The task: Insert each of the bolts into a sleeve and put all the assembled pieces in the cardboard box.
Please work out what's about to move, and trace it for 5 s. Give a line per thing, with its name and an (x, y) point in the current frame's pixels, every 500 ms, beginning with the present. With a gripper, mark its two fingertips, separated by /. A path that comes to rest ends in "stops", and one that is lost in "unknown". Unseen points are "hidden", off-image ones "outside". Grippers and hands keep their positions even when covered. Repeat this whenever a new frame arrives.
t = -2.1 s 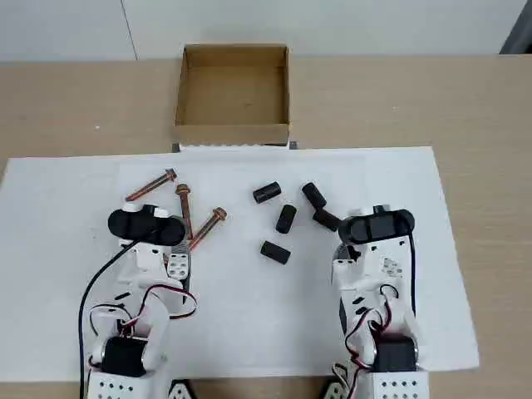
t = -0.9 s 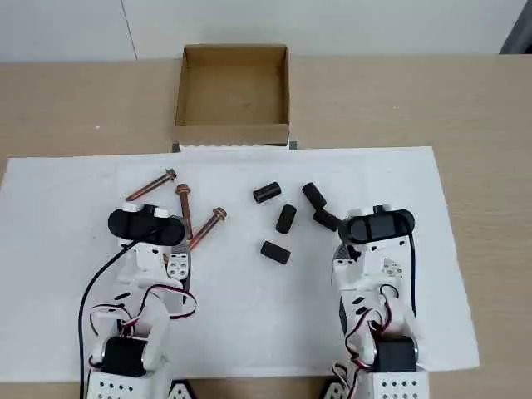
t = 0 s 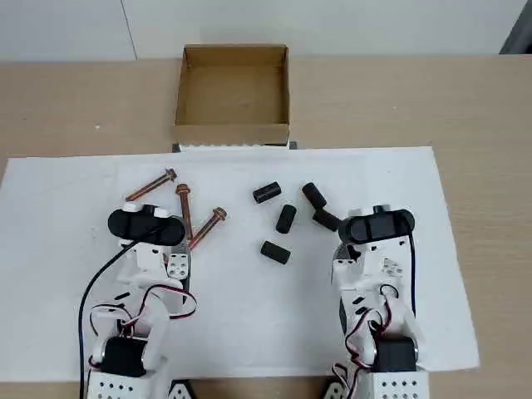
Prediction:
left gripper: (170, 217)/(178, 216) (170, 217)/(179, 216) (173, 221)/(204, 226) (131, 198)/(164, 199) (106, 180)/(136, 180) (111, 192)/(142, 194) (117, 212)/(149, 216) (127, 240)/(157, 248) stops
right gripper: (347, 233)/(354, 231) (347, 233)/(354, 231) (347, 233)/(354, 231) (347, 233)/(354, 231) (347, 233)/(354, 231) (345, 242)/(352, 239) (357, 234)/(366, 232) (335, 214)/(351, 209) (322, 206)/(341, 199) (309, 198)/(332, 189) (304, 197)/(326, 187)

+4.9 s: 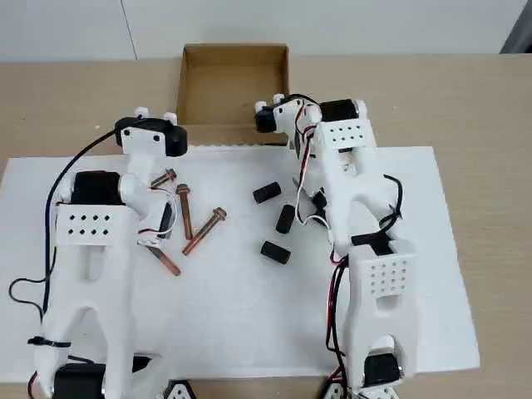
black cylindrical sleeve: (313, 195) (315, 196) (318, 196) hidden (355, 217) (361, 216) (361, 214) (362, 214) (368, 215) (374, 217) (377, 218)
copper-colored bolt: (205, 230) (205, 230) (205, 230) (205, 230) (205, 230) (205, 230) (205, 230) (204, 230) (197, 226) (190, 223) (188, 219)
left gripper: (130, 239)/(160, 247) (130, 239)/(160, 247) (131, 240)/(161, 249) (131, 240)/(161, 249) (164, 213)/(190, 223) (195, 209)/(217, 224) (201, 211)/(220, 226) (202, 213)/(219, 228) (195, 211)/(209, 221) (189, 209)/(199, 214) (183, 204)/(193, 205)
right gripper: (303, 195)/(326, 185) (307, 200)/(325, 191) (310, 199)/(325, 192) (309, 185)/(324, 178) (344, 216)/(360, 209) (350, 215)/(366, 209) (350, 213)/(366, 207) (351, 214)/(367, 208) (357, 217)/(375, 212) (364, 221)/(382, 216) (355, 223)/(373, 218)

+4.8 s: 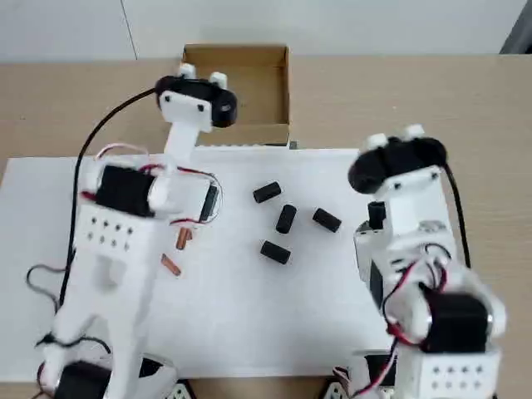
black cylindrical sleeve: (377, 218) hidden (290, 231) (265, 248) (257, 251) (250, 256) (251, 258) stops
copper-colored bolt: (186, 221) (190, 216) (192, 209) (201, 214) (218, 225) (223, 229) (234, 244) (244, 256) (248, 258) (249, 260) (268, 253)
left gripper: (185, 208)/(193, 210) (181, 198)/(192, 197) (173, 190)/(189, 185) (178, 199)/(196, 192) (194, 208)/(213, 202) (199, 210)/(219, 204) (213, 226)/(232, 223) (224, 240)/(245, 239) (226, 242)/(262, 252) (220, 230)/(257, 241) (196, 218)/(223, 224)
right gripper: (367, 223)/(387, 219) (335, 224)/(354, 218) (292, 232)/(309, 223) (255, 255)/(273, 240) (245, 257)/(265, 242) (238, 261)/(259, 244) (239, 263)/(258, 246) (240, 264)/(258, 247) (239, 264)/(258, 247) (240, 264)/(258, 247) (256, 257)/(274, 242)

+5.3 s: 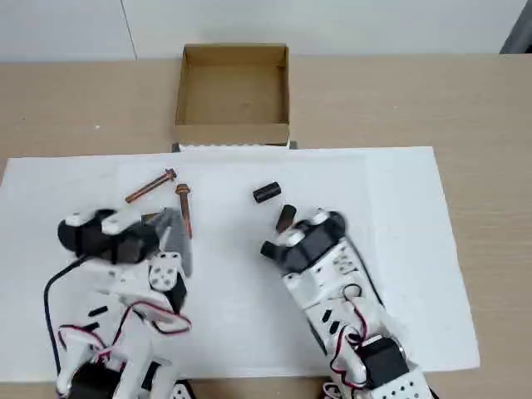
black cylindrical sleeve: hidden (318, 233) (311, 179) (289, 120) (274, 86) hidden hidden hidden hidden (277, 106) (277, 106)
copper-colored bolt: (294, 242) (320, 235) (312, 181) (290, 122) (274, 87) hidden hidden hidden hidden (277, 102) (277, 102)
left gripper: (166, 209)/(178, 209) (148, 224)/(155, 224) stops
right gripper: (278, 245)/(297, 234) (303, 234)/(323, 226) (299, 180)/(319, 175) (280, 125)/(298, 119) (262, 94)/(277, 87) (257, 100)/(273, 92) (260, 113)/(281, 102) (268, 134)/(293, 121) (291, 187)/(317, 173) (306, 214)/(331, 199) (317, 223)/(335, 206)

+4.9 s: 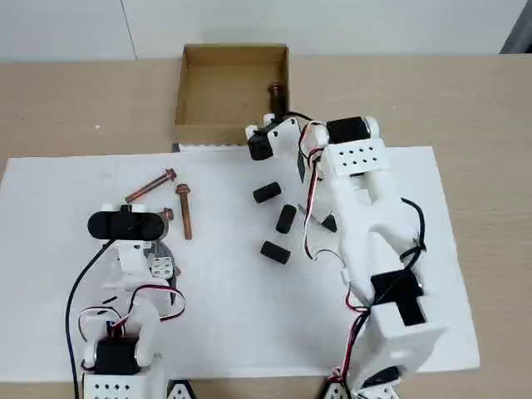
left gripper: (150, 226)/(158, 225) (150, 226)/(158, 225) (150, 226)/(158, 225) (150, 226)/(158, 225) (150, 226)/(158, 225) (145, 223)/(153, 222) (138, 212)/(147, 214) (136, 194)/(148, 201) (134, 176)/(148, 188) (138, 167)/(153, 183) (149, 170)/(160, 186)
right gripper: (317, 224)/(336, 206) (317, 222)/(333, 206) (317, 219)/(330, 206) (319, 219)/(330, 207) (327, 224)/(339, 214) (350, 267)/(364, 260) (365, 271)/(380, 265) stops

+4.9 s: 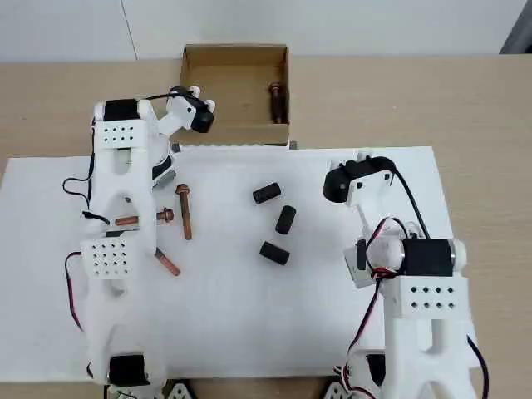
black cylindrical sleeve: hidden hidden hidden hidden (380, 253) (385, 249) hidden (278, 239) (257, 247) (247, 254) (247, 253)
copper-colored bolt: (151, 185) (151, 181) hidden hidden (182, 178) (187, 199) (183, 220) (187, 225) (211, 222) (219, 220) (226, 222)
left gripper: (148, 170)/(160, 187) (152, 170)/(160, 180) (164, 166)/(171, 173) (178, 157)/(186, 162) (184, 161)/(193, 164) (183, 186)/(196, 186) (177, 209)/(191, 206) (173, 206)/(192, 204) (192, 207)/(213, 202) (198, 204)/(219, 198) (203, 205)/(225, 200)
right gripper: (362, 268)/(377, 263) (362, 270)/(377, 264) (364, 272)/(379, 266) (366, 267)/(383, 262) (370, 254)/(390, 250) (363, 239)/(383, 236) (316, 235)/(335, 227) (264, 244)/(284, 232) (243, 251)/(266, 235) (234, 257)/(257, 240) (234, 256)/(257, 239)

